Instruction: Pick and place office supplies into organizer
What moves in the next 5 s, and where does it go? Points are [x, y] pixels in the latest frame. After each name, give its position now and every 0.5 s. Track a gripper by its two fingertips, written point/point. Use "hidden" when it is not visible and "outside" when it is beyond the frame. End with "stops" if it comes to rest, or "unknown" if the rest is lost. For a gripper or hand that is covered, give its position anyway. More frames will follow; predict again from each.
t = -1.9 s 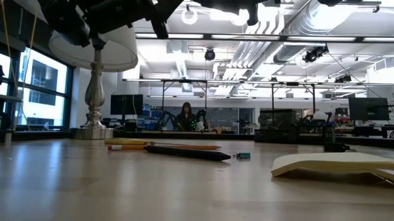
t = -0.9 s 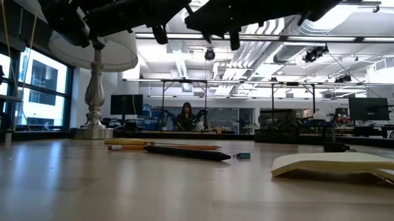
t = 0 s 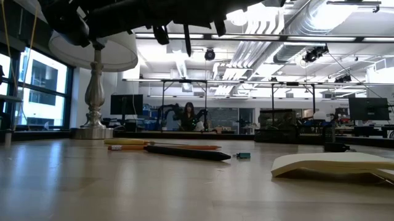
black pen: [186, 25] [187, 31] [223, 48] [259, 68] [277, 92] [278, 106] [276, 123] stops
robot's left gripper: outside outside [185, 12]/[184, 2] [176, 3]/outside [176, 3]/outside [176, 2]/outside [176, 4]/outside [175, 4]/outside [174, 31]/[172, 20] [171, 44]/[169, 34] [172, 41]/[170, 31]
robot's right gripper: [171, 18]/[173, 21] [174, 24]/[175, 25] [202, 41]/[203, 41] [252, 64]/[253, 65] [271, 88]/[272, 88] [274, 95]/[276, 96] [263, 85]/[267, 87] [245, 75]/[246, 78] [216, 82]/[216, 85] [189, 124]/[187, 125] [194, 146]/[192, 145]

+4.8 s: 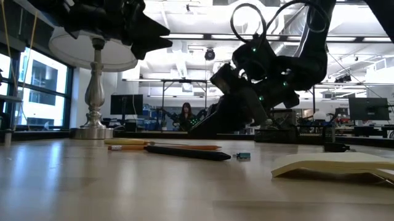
orange pencil: [164, 147] [164, 147] [167, 146] [193, 123] [229, 77] [234, 45] [240, 14] [217, 23] [209, 21] [210, 21] [201, 28]
robot's left gripper: [171, 43]/[169, 34] [172, 43]/[170, 34] [173, 47]/[171, 38] [172, 43]/[170, 34] [164, 23]/[161, 14] [184, 17]/[184, 6] [192, 9]/outside [194, 7]/outside [196, 19]/[196, 7] [193, 6]/outside [194, 6]/[194, 5]
robot's right gripper: [191, 135]/[189, 135] [196, 161]/[193, 159] [192, 162]/[192, 161] [193, 120]/[193, 120] [239, 52]/[239, 53] [253, 1]/[253, 1] [234, 15]/[234, 15] [208, 26]/[208, 26] [215, 10]/[215, 10] [211, 22]/[211, 22] [204, 37]/[204, 38]

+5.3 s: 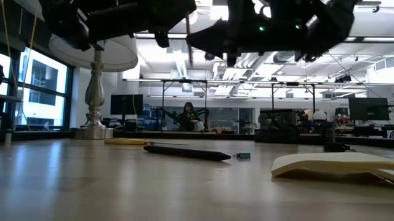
orange pencil: [188, 33] [181, 34] [181, 35] [181, 35] [182, 35] [193, 39] [236, 63] [263, 87] [269, 93] [274, 100] [277, 107]
robot's left gripper: [194, 6]/[194, 6] [196, 10]/[196, 10] [195, 10]/[195, 9] [195, 7]/[195, 7] [194, 4]/[194, 3] [194, 16]/[193, 8] [183, 16]/[181, 4] [182, 14]/[180, 4] [182, 17]/[180, 7] stops
robot's right gripper: [186, 40]/[186, 40] [177, 39]/[178, 42] [180, 17]/[183, 23] [181, 21]/[182, 23] [181, 22]/[182, 22] [192, 32]/[192, 32] [235, 57]/[235, 57] [264, 84]/[265, 84] [265, 78]/[265, 78] [273, 95]/[273, 95] [275, 102]/[278, 103]

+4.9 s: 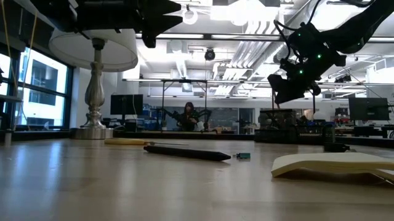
orange pencil: [278, 106] [270, 117] [270, 117] [270, 117] [270, 117] [270, 117] hidden hidden hidden [270, 117] [270, 117]
robot's left gripper: [182, 18]/[180, 8] [176, 18]/[174, 8] [175, 19]/[173, 10] [158, 9]/[156, 1] [155, 19]/[153, 9] [151, 26]/[147, 15] [147, 27]/[141, 15] [150, 21]/[144, 8] [148, 24]/[143, 12] [149, 24]/[143, 13] outside
robot's right gripper: [275, 102]/[278, 103] [273, 101]/[278, 101] [248, 73]/[251, 78] [225, 73]/[226, 78] [194, 83]/[197, 88] [167, 127]/[177, 126] [183, 146]/[195, 144] [186, 161]/[197, 159] [191, 159]/[194, 158] [213, 51]/[215, 51] outside

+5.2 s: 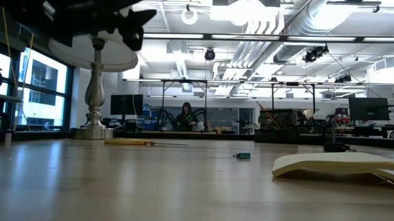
black stylus pen: hidden hidden hidden hidden hidden hidden [162, 3] [160, 4] [165, 11] [168, 18] [176, 31]
robot's left gripper: [155, 11]/outside [158, 7]/outside outside outside outside outside outside outside outside [174, 2]/[174, 1] [170, 3]/outside
robot's right gripper: outside outside outside outside outside outside [157, 6]/[157, 7] [155, 10]/[157, 14] [152, 13]/[155, 18] [152, 19]/[152, 20] [158, 32]/[159, 32]

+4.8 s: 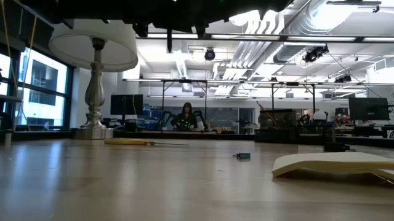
black stylus pen: [169, 21] [186, 44] [224, 56] [258, 78] [273, 90] [274, 98] [275, 106] [273, 118] [275, 123] stops
robot's left gripper: [175, 5]/[174, 3] outside outside outside outside outside outside outside outside outside outside
robot's right gripper: [154, 25]/[155, 26] [176, 54]/[176, 55] [217, 65]/[218, 66] [259, 82]/[260, 82] [273, 97]/[274, 97] [273, 100]/[277, 100] [268, 99]/[273, 100] [260, 88]/[264, 88] [251, 85]/[252, 86] [231, 73]/[231, 74] [231, 105]/[232, 106]

